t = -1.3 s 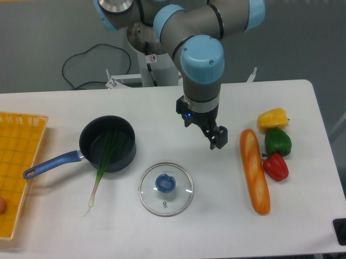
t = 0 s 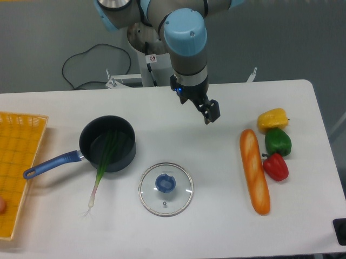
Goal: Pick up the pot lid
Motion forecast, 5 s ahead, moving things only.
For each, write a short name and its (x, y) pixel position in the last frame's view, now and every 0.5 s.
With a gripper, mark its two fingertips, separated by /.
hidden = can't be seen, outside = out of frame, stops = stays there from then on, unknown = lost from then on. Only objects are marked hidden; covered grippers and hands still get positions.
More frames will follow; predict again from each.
gripper: (208, 120)/(185, 101) (212, 123)/(189, 105) (214, 127)/(189, 110) (215, 129)/(187, 114) (212, 142)/(181, 131) (211, 141)/(181, 129) (209, 156)/(179, 143) (196, 172)/(168, 158) (194, 180)/(167, 166) (188, 188)/(161, 176) (183, 188)/(157, 175)

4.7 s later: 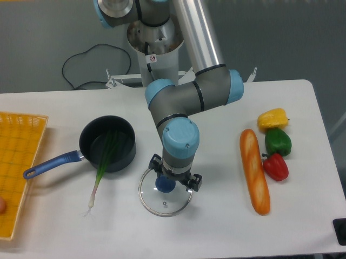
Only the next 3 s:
gripper: (187, 188)/(161, 176) (181, 188)/(155, 175) (179, 189)/(154, 177) (178, 192)/(153, 179) (176, 191)/(154, 180) (172, 190)/(158, 183) (172, 188)/(161, 183)

